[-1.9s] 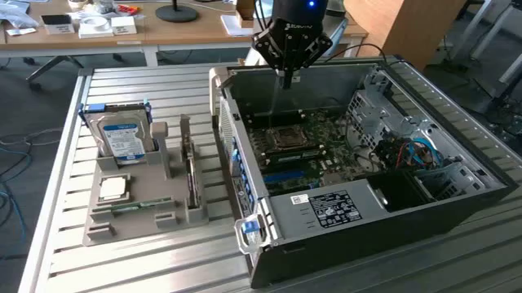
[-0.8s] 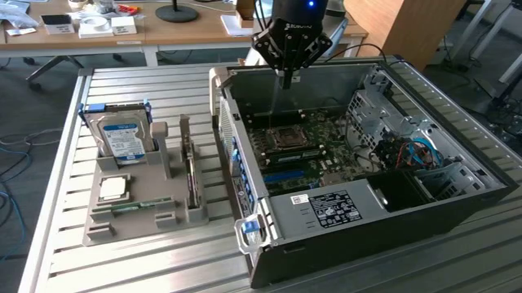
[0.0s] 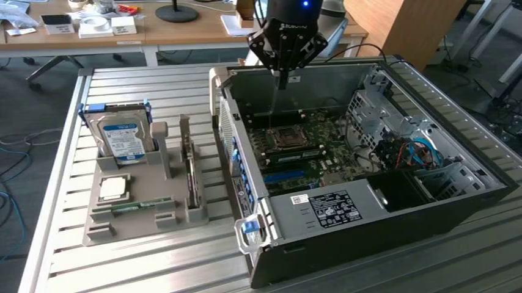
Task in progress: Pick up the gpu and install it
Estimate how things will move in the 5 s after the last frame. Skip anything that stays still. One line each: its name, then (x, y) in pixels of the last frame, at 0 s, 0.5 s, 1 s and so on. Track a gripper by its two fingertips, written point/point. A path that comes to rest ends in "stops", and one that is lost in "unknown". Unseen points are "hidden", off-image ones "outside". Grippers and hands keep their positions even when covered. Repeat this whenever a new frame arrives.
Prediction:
gripper: (279, 84)/(279, 84) (275, 84)/(275, 84) (272, 85)/(272, 85) (267, 85)/(267, 85) (263, 86)/(263, 86) (261, 86)/(260, 86) (261, 86)/(260, 86) (259, 86)/(258, 86) (255, 87)/(255, 87) (252, 87)/(252, 87) (250, 87)/(250, 87)

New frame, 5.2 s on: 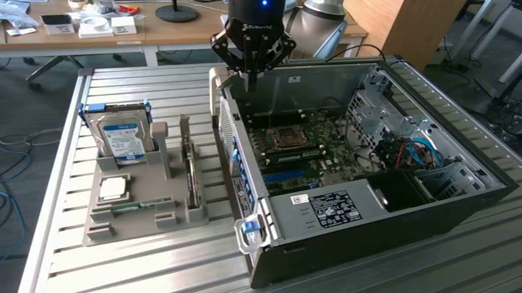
gripper: (250, 87)/(249, 87) (249, 87)/(249, 87) (248, 87)/(248, 87) (247, 88)/(246, 88) (245, 88)/(245, 88) (244, 88)/(243, 88) (243, 88)/(242, 88) (242, 88)/(242, 88) (242, 88)/(241, 88) (239, 88)/(239, 88) (235, 89)/(235, 89)

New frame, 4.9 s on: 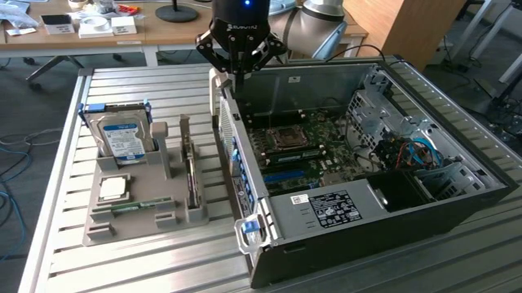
gripper: (236, 89)/(236, 89) (231, 89)/(231, 89) (227, 90)/(226, 90) (223, 90)/(222, 90) (219, 91)/(218, 91) (217, 91)/(216, 91) (216, 91)/(216, 91) stops

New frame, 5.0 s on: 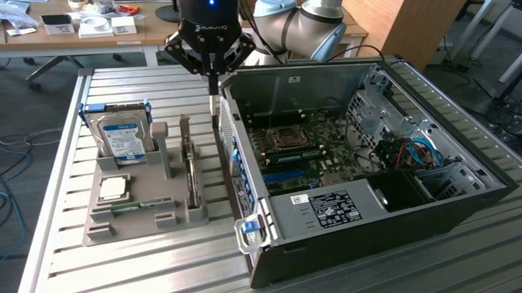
gripper: (212, 92)/(212, 92) (208, 92)/(208, 92) (204, 93)/(203, 93) (200, 93)/(200, 93) (198, 93)/(197, 93) (195, 94)/(195, 94) (193, 94)/(193, 94) (191, 94)/(191, 94) (188, 94)/(188, 95) (185, 95)/(184, 95) (183, 95)/(183, 95)

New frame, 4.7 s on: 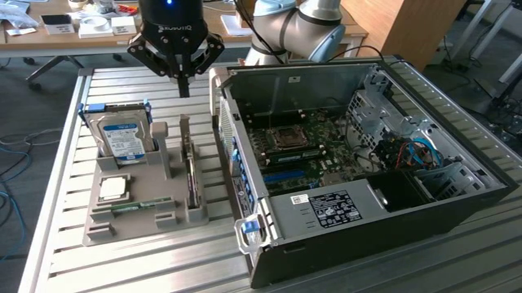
gripper: (183, 95)/(183, 95) (183, 95)/(183, 95) (183, 98)/(183, 98) (184, 101)/(184, 101) (184, 102)/(184, 102) (184, 102)/(184, 102) (184, 103)/(184, 103) (184, 105)/(184, 105) stops

